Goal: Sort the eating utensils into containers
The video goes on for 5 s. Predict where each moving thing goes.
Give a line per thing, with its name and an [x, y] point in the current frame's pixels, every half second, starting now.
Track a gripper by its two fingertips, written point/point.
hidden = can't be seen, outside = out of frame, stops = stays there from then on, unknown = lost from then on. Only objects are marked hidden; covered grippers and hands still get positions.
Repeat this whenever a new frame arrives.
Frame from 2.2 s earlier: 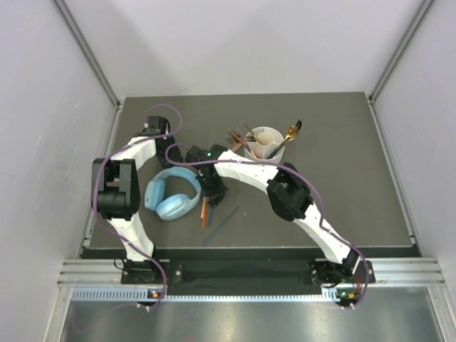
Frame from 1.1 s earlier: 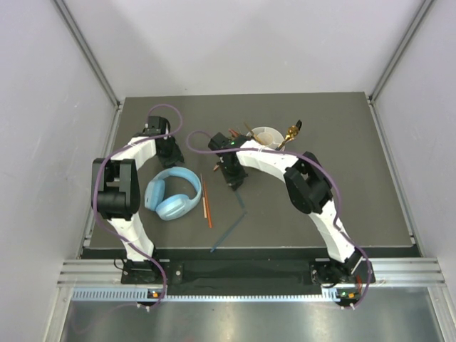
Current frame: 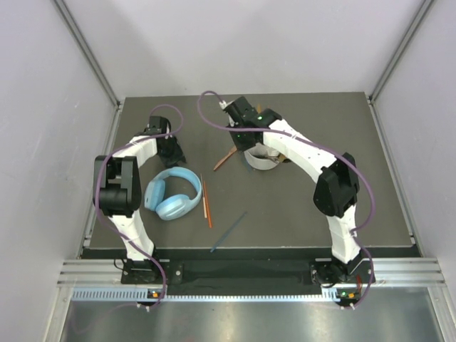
dark blue chopstick: [242, 152] [251, 136] [252, 128] [254, 125] [257, 127] [259, 131] [258, 134] [255, 132] [254, 130] [253, 130] hidden
robot's left gripper: [179, 166]/[186, 162] [184, 167]/[191, 163] [200, 165]/[207, 163] [219, 166]/[226, 165] [222, 169]/[230, 167] [223, 167]/[230, 165] [222, 166]/[230, 165] [222, 165]/[230, 164] [214, 161]/[223, 159] [204, 147]/[213, 144] [182, 150]/[190, 145]
robot's right gripper: [241, 148]/[242, 148] [250, 128]/[250, 127] [250, 119]/[250, 119] [252, 112]/[252, 112] [259, 114]/[259, 114] [261, 121]/[261, 121] [258, 129]/[260, 128] [263, 126]/[267, 126] [256, 120]/[261, 119] [247, 130]/[254, 128] [223, 191]/[230, 185]

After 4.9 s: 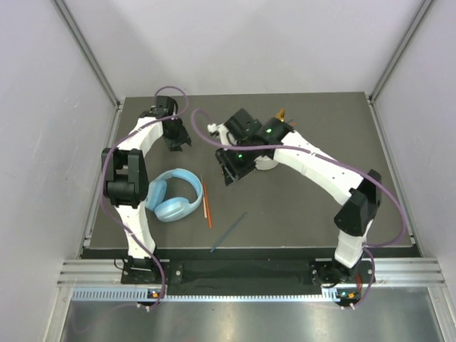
orange chopstick: [207, 204] [207, 204] [207, 204] [207, 204] [207, 204] [209, 204] [215, 202] [221, 183] [228, 155] [247, 128] [247, 120]
robot's left gripper: [183, 150]/[191, 145] [175, 153]/[183, 148] [175, 163]/[183, 159] [174, 165]/[182, 161] [174, 165]/[182, 161] [174, 165]/[182, 160] [174, 165]/[182, 160] [175, 165]/[182, 160] [176, 166]/[184, 161] [178, 167]/[185, 163] [182, 167]/[190, 163]
robot's right gripper: [227, 184]/[234, 179] [217, 210]/[224, 204] [205, 201]/[213, 194] [206, 204]/[214, 197] [205, 201]/[212, 196] [207, 200]/[212, 196] [213, 199]/[213, 199] [228, 194]/[228, 194] [225, 155]/[226, 154] [247, 113]/[247, 113] [242, 107]/[243, 107]

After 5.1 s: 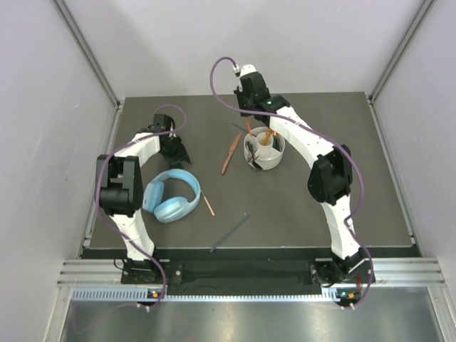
dark blue chopstick: [251, 133] [251, 133] [250, 134] [249, 142] [248, 148] [248, 144] [248, 142] [248, 140] [248, 141] [248, 142] [250, 146]
orange chopstick: [247, 120] [254, 115] [254, 125] [255, 131] [257, 135] [262, 131] [262, 130] [264, 127] [265, 124] hidden [244, 137]
robot's left gripper: [183, 167]/[191, 163] [185, 167]/[192, 163] [185, 167]/[192, 163] [185, 165]/[193, 161] [185, 164]/[193, 160] [186, 162]/[193, 158] [190, 159]/[197, 155] stops
robot's right gripper: [244, 107]/[244, 107] [250, 101]/[251, 101] [252, 115]/[253, 114] [252, 121]/[253, 120] [251, 131]/[257, 129] [254, 123]/[260, 121] [247, 120]/[254, 117] [241, 136]/[250, 134] [241, 144]/[249, 142] [242, 149]/[250, 147] [250, 134]/[259, 131]

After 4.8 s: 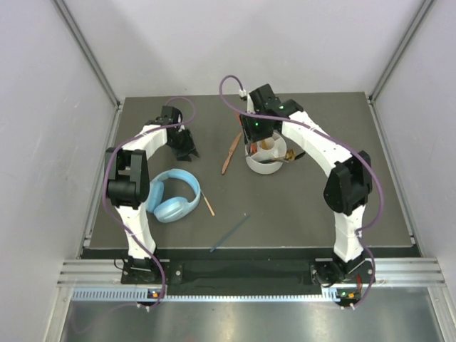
dark blue chopstick: [249, 142] [252, 150] [255, 156] [259, 158] hidden hidden hidden [261, 160] stops
orange chopstick: [246, 133] [243, 142] [242, 147] [243, 150] stops
robot's left gripper: [191, 160]/[199, 156] [192, 158]/[200, 154] [196, 158]/[203, 154] [205, 153]/[213, 150] [205, 151]/[213, 148] [207, 151]/[214, 147] [201, 155]/[209, 152] [190, 152]/[198, 148] stops
robot's right gripper: [246, 142]/[255, 140] [254, 132]/[263, 130] [262, 145]/[270, 143] [261, 148]/[269, 146] [269, 131]/[279, 129] [259, 205]/[268, 201] [244, 224]/[254, 220] [231, 229]/[241, 225] stops

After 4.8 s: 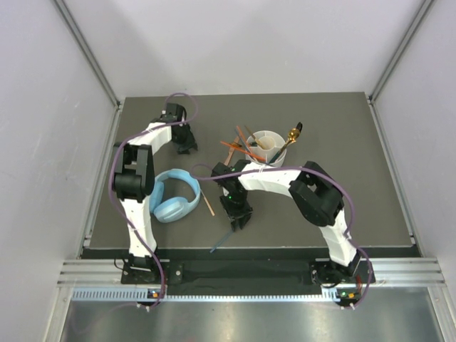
robot's left gripper: [189, 153]/[196, 149] [189, 154]/[196, 151] [186, 157]/[193, 154] [186, 157]/[193, 154] [186, 156]/[193, 153] [185, 154]/[192, 151] [185, 145]/[193, 142] [204, 168]/[214, 167] [201, 211]/[213, 213] [205, 231]/[214, 235] [210, 232]/[220, 237]
robot's right gripper: [234, 230]/[240, 228] [229, 231]/[239, 228] [227, 229]/[234, 228] [225, 228]/[234, 226] [227, 226]/[234, 225] [228, 230]/[234, 229] [236, 201]/[244, 198] [267, 158]/[277, 157] [273, 142]/[283, 142] [282, 148]/[291, 149] [284, 151]/[294, 152]

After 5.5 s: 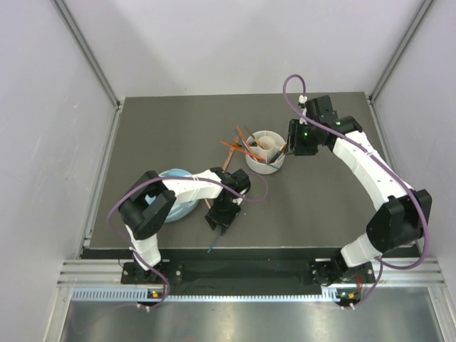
dark blue chopstick: [261, 160] [261, 160] [261, 160] [261, 160] [260, 159] [257, 155] [253, 149] hidden [250, 143] stops
dark blue chopstick: [223, 230] [223, 230] [232, 216] [251, 185] hidden hidden hidden hidden [248, 136] stops
orange chopstick: [243, 151] [243, 151] [243, 151] hidden [243, 151] [242, 146] [242, 138] [243, 133] stops
robot's left gripper: [215, 229]/[224, 234] [222, 229]/[224, 230] [232, 223]/[232, 223] [251, 163]/[251, 163] [244, 139]/[244, 139] [249, 122]/[249, 122] [252, 132]/[252, 132] [246, 145]/[253, 146] [234, 127]/[245, 127] [216, 142]/[226, 142] [205, 186]/[216, 186]
robot's right gripper: [286, 152]/[295, 153] [287, 154]/[296, 155] [289, 153]/[299, 154] [291, 152]/[300, 153] [292, 154]/[301, 155] [293, 156]/[302, 157] [294, 156]/[303, 157] [294, 157]/[303, 158] [294, 156]/[303, 157] [299, 125]/[310, 127] [302, 125]/[313, 127]

